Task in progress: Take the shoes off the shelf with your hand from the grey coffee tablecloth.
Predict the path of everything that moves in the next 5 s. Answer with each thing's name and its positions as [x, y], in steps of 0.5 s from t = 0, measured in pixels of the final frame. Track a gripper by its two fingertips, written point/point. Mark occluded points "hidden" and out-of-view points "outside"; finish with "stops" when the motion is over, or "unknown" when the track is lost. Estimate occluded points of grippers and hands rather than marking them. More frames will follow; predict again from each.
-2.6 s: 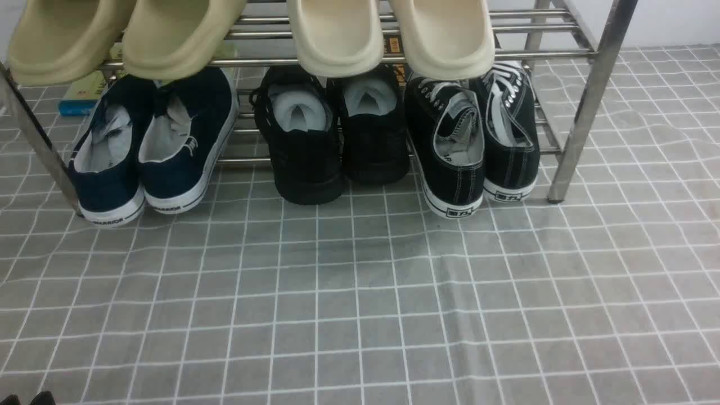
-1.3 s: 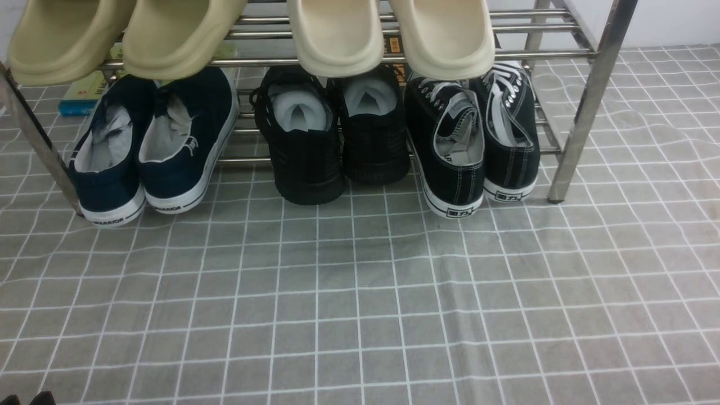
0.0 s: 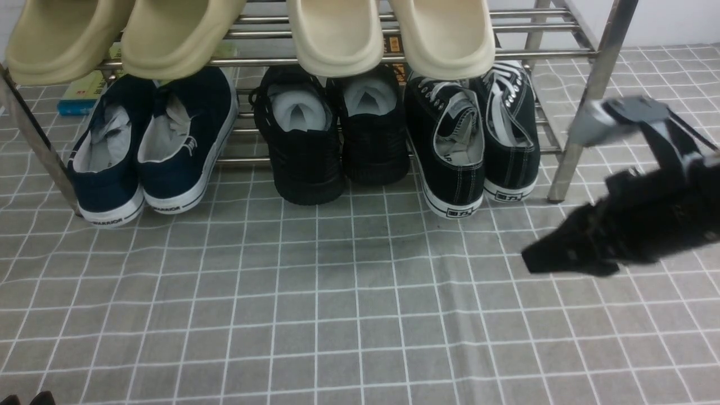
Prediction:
black canvas sneaker with white laces: [444, 135] [445, 137] [446, 138] [450, 162] [459, 217] [475, 253] [477, 269] [466, 288] [462, 297] stops
black canvas sneaker with white laces: [503, 125] [503, 125] [503, 125] [503, 125] [503, 125] [503, 125] [503, 125] [503, 125] [505, 126] [506, 129] [524, 144]
robot's right gripper: [527, 263]/[540, 256] [442, 157]/[467, 143] [432, 180]/[458, 165] [453, 187]/[455, 186] [475, 210]/[477, 209] [465, 279]/[467, 277] [467, 274]/[470, 272] [451, 314]/[473, 296] [492, 194]/[528, 173] [491, 146]/[527, 129] [505, 175]/[511, 172]

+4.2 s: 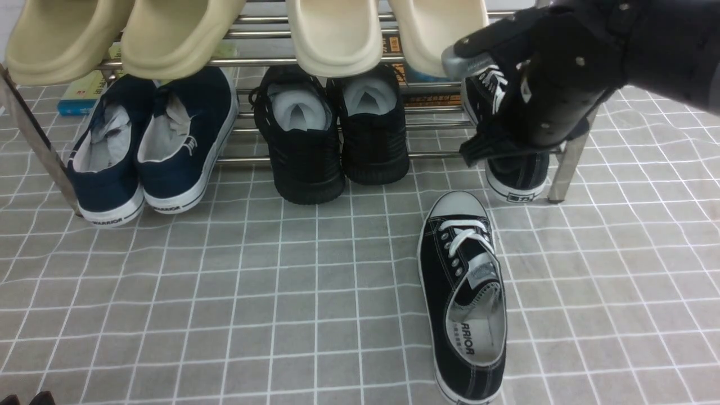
black canvas sneaker with white laces: [506, 126] [506, 131] [541, 156] [557, 257] [553, 287] [548, 294] stops
robot's right gripper: [497, 160]/[534, 142] [483, 167]/[516, 149] [543, 189]/[544, 188] [568, 303]/[570, 302] [542, 338]/[545, 337] [535, 342]/[565, 330] [605, 270]/[610, 267] outside outside outside outside

